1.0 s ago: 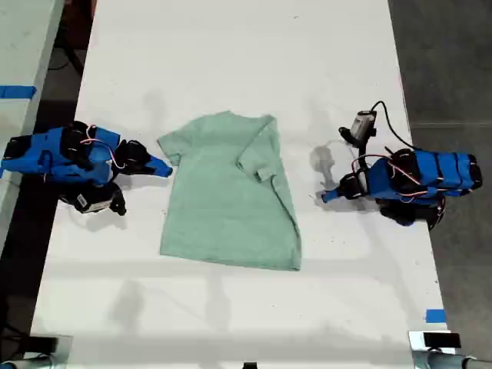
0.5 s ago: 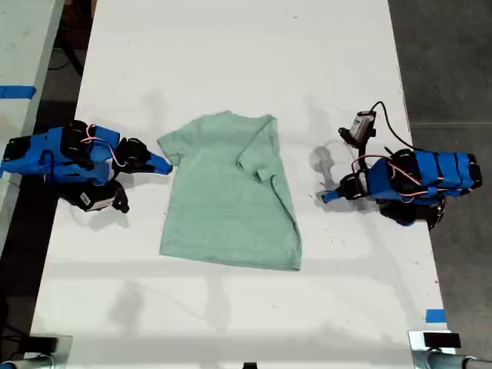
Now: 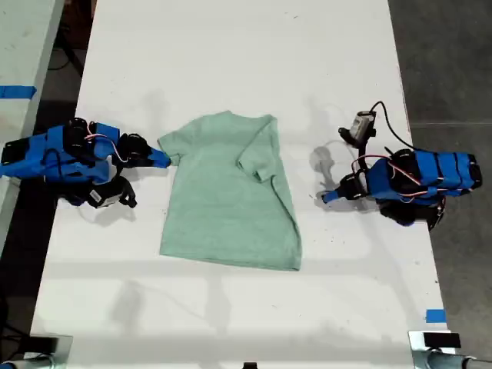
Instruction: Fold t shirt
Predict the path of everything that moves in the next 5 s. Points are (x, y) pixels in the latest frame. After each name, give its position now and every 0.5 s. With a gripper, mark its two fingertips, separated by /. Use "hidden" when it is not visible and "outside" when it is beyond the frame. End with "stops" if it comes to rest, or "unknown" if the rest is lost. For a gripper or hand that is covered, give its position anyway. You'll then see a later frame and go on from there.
robot's left gripper: (169, 165)/(169, 165) (176, 147)/(187, 145) (163, 142)/(178, 138) (164, 136)/(164, 136) (221, 143)/(222, 143) (228, 152)/(244, 152) (181, 127)/(182, 126) (173, 165)/(173, 165) (172, 161)/(172, 161) stops

